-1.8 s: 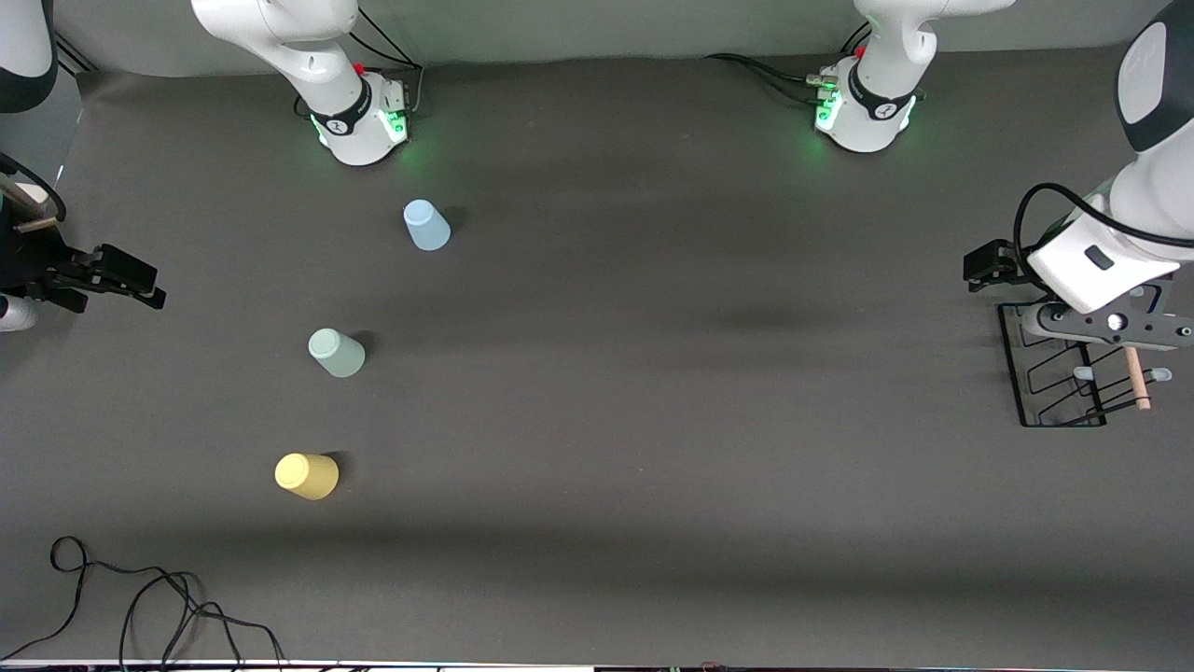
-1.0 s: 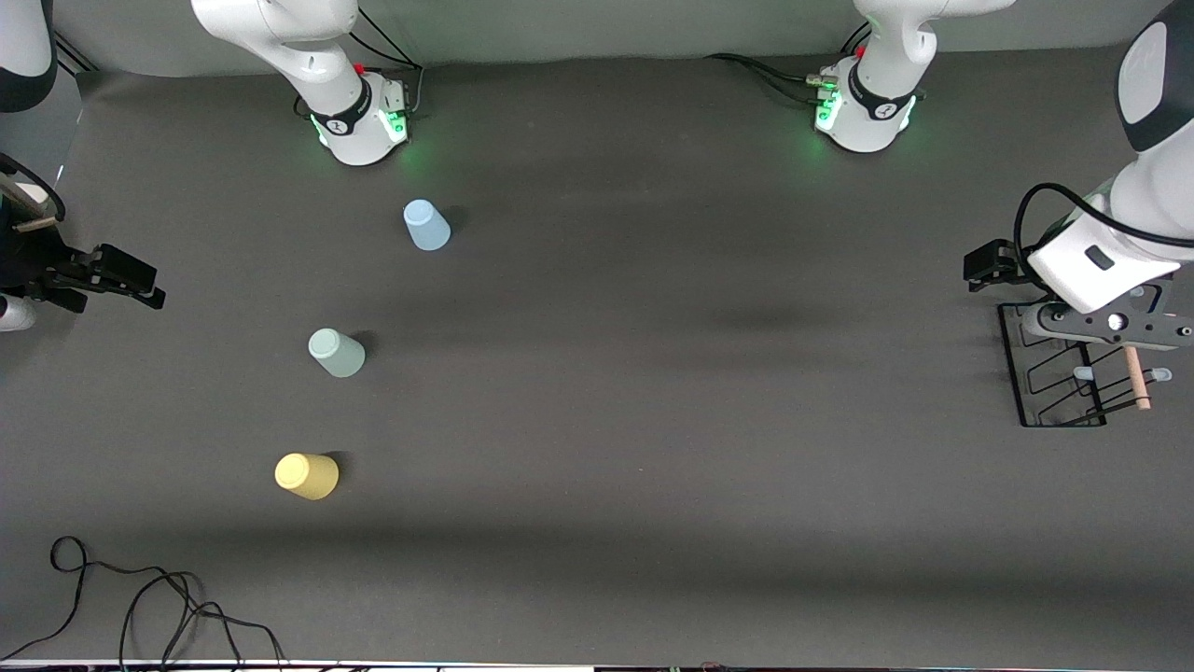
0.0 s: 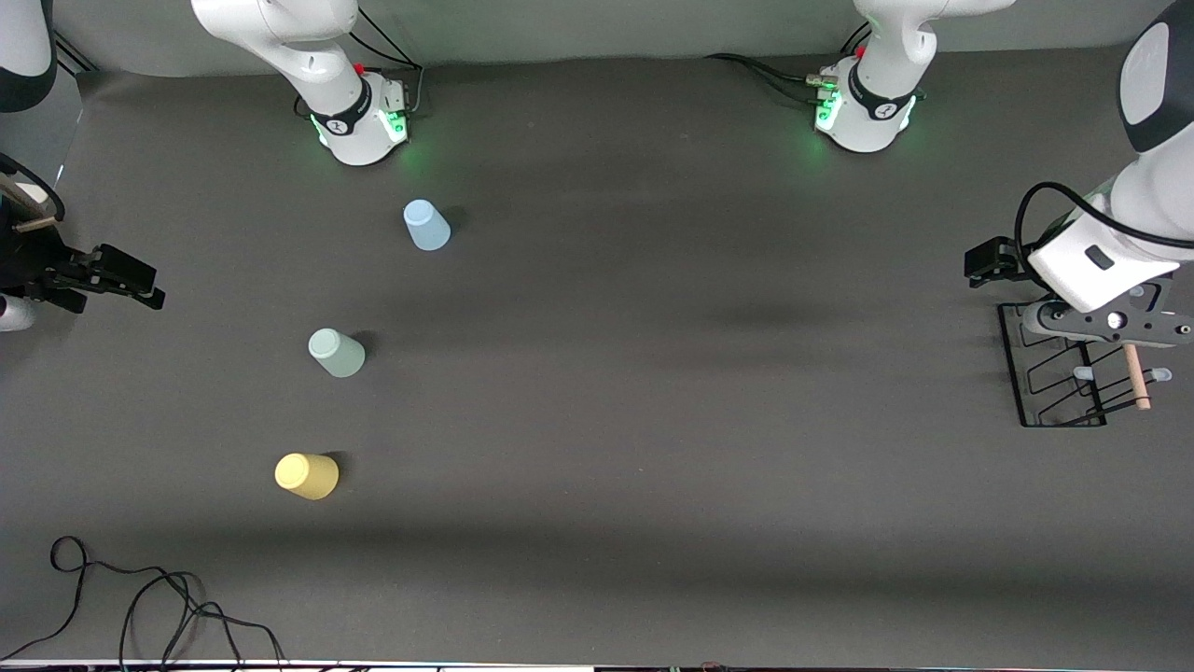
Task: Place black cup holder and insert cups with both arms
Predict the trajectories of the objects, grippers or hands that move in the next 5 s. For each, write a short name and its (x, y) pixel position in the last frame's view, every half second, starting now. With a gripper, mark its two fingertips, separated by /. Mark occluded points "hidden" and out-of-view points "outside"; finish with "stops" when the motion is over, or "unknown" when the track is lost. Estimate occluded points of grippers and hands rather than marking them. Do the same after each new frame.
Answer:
black wire cup holder with wooden handle: (1080, 347) (1080, 347) (1080, 347) (1080, 347) (1080, 347) (1080, 347) (1080, 347) (1081, 347) (1064, 356) (987, 369) (844, 371)
robot's left gripper: (977, 281)/(1057, 289) (977, 280)/(1058, 288) (1004, 283)/(1085, 288) (1106, 278)/(1190, 286) (1151, 309)/outside (1122, 339)/(1185, 344) (1098, 346)/(1144, 349) (1114, 348)/(1124, 349) (1108, 352)/(1118, 353) (1025, 369)/(1036, 370) (862, 370)/(872, 370)

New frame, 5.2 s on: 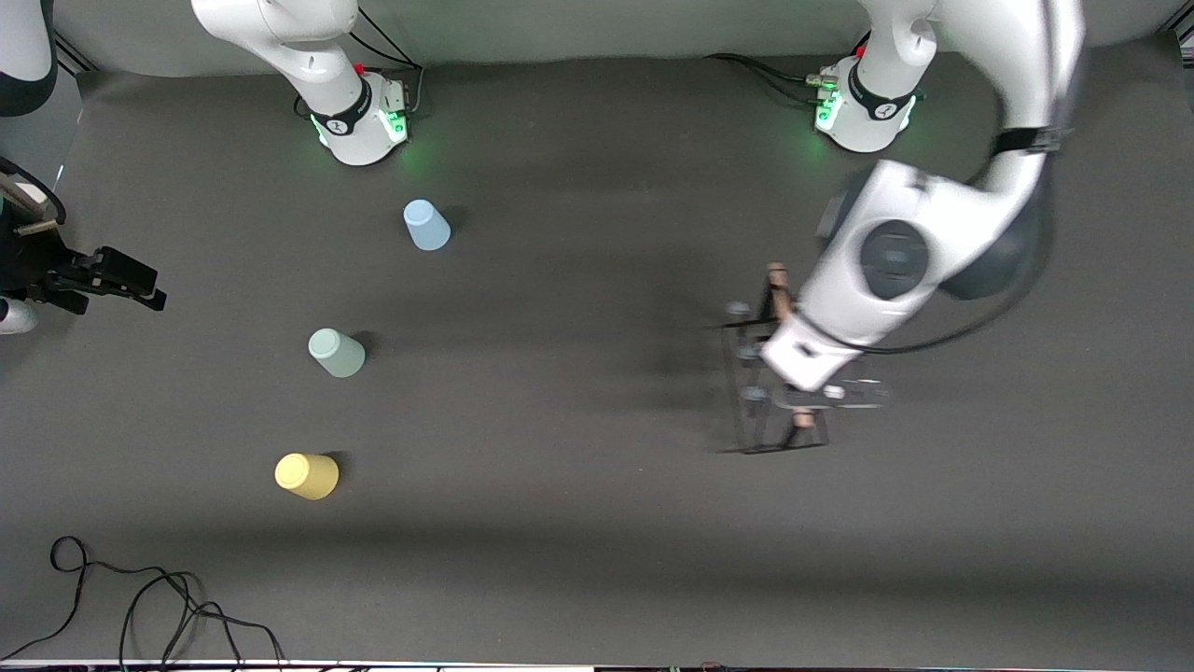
black wire cup holder with wooden handle: (774, 366) (635, 338) (580, 319) stops
robot's left gripper: (778, 362)/(789, 362) (627, 333)/(636, 333) (566, 312)/(575, 312) (552, 310)/(578, 311) (579, 304)/(639, 302) (781, 242)/(859, 243) (1001, 243)/(1086, 242) (990, 291)/(1064, 288) (992, 275)/(1068, 274) stops
robot's right gripper: (88, 307)/(160, 304) (88, 307)/(160, 304) (91, 308)/(163, 305) (97, 307)/(167, 304) (140, 281)/(207, 274) (191, 255)/(252, 246) (249, 305)/(303, 297) (281, 340)/(331, 333) (299, 351)/(346, 343) (307, 351)/(340, 346) (280, 331)/(318, 331)

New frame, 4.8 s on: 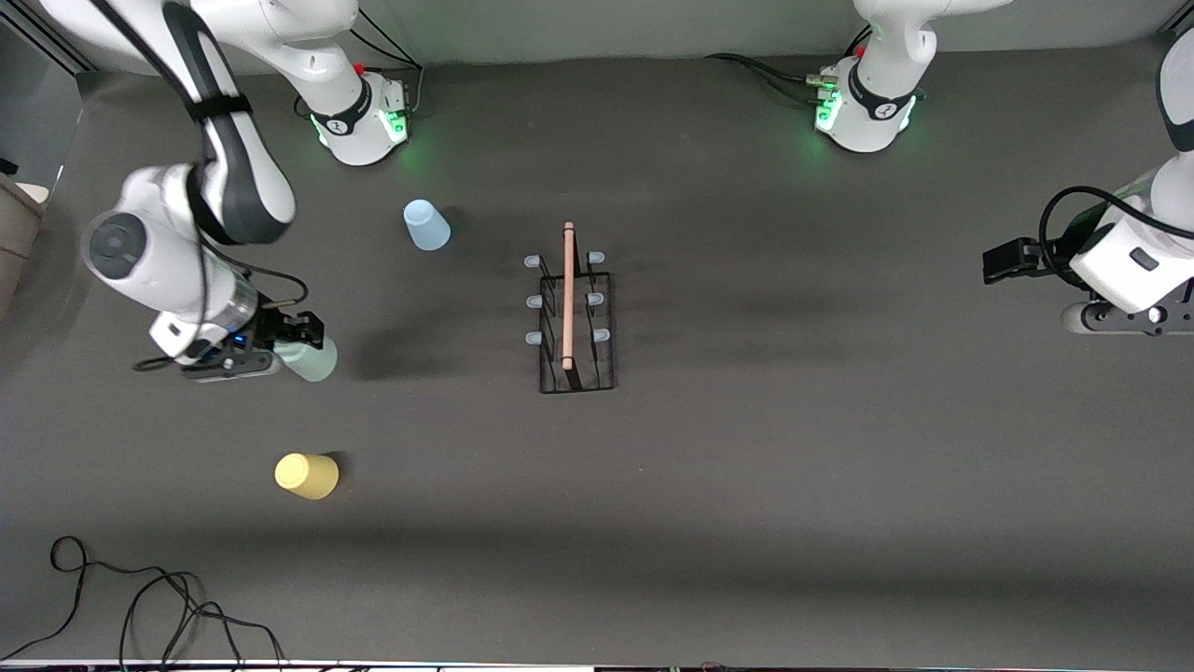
pale green cup: (306, 355) (367, 305) (463, 267) (525, 254) (530, 260) (531, 269) (534, 280) stops
robot's right gripper: (282, 348)/(318, 344) (344, 288)/(382, 300) (464, 228)/(493, 251) (511, 233)/(537, 258) (516, 237)/(541, 261) (520, 251)/(543, 275) (518, 248)/(552, 282) (467, 236)/(512, 272) (284, 329)/(346, 343) (189, 424)/(253, 419) (240, 463)/(297, 457)

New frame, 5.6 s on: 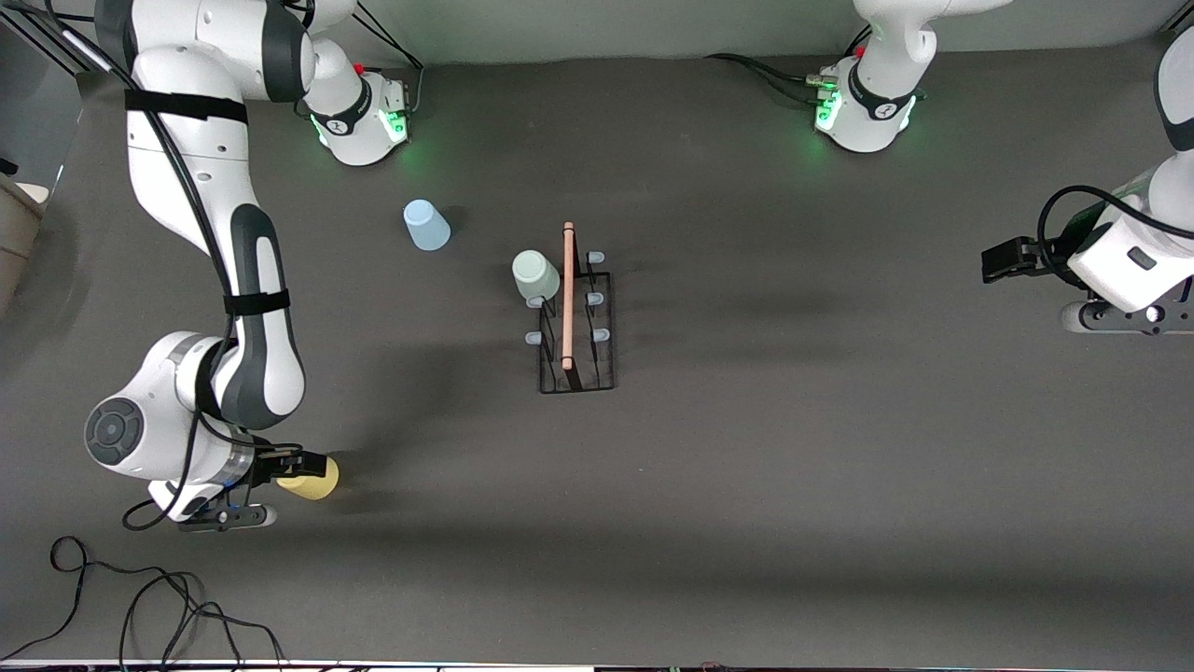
yellow cup: (308, 476) (307, 475) (297, 456) (361, 396) (484, 341) (527, 339) (533, 344) stops
robot's right gripper: (268, 475)/(319, 471) (280, 474)/(323, 470) (265, 469)/(302, 466) (337, 383)/(373, 399) (464, 319)/(495, 347) (509, 318)/(537, 345) (516, 326)/(543, 352) (514, 336)/(538, 361) (510, 323)/(546, 361) (446, 279)/(497, 315) (292, 266)/(362, 281)

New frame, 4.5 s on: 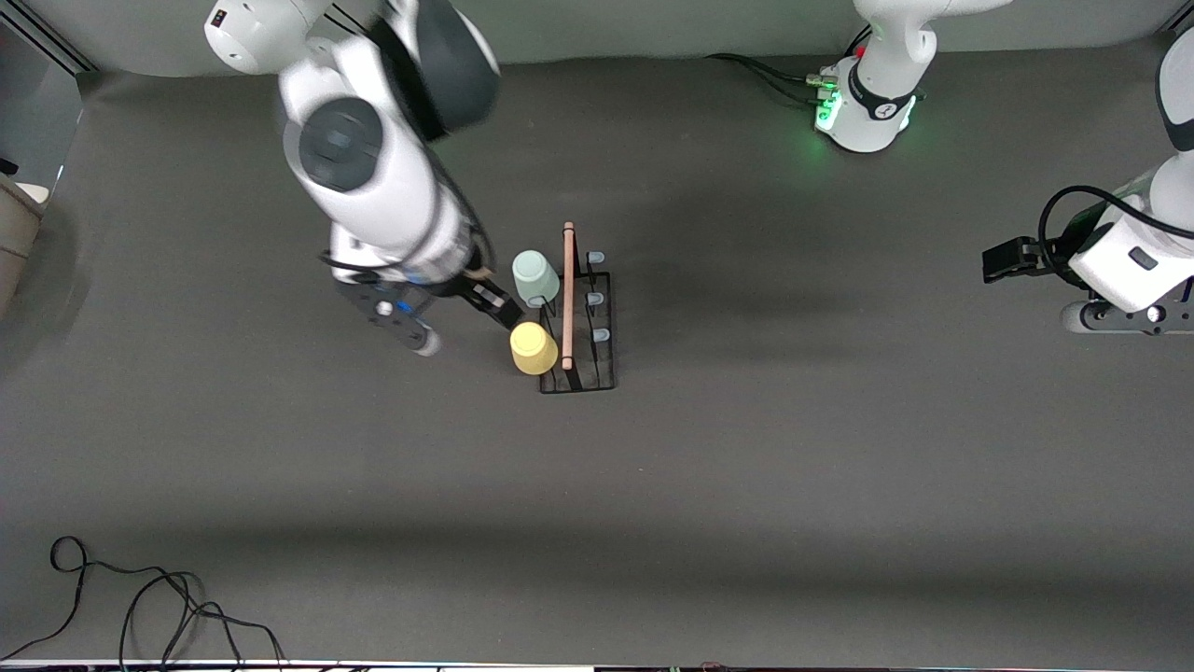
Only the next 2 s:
robot's right gripper: (452, 280)/(502, 318) (301, 265)/(370, 281) (147, 282)/(220, 281) (89, 289)/(160, 286) (95, 290)/(166, 286)

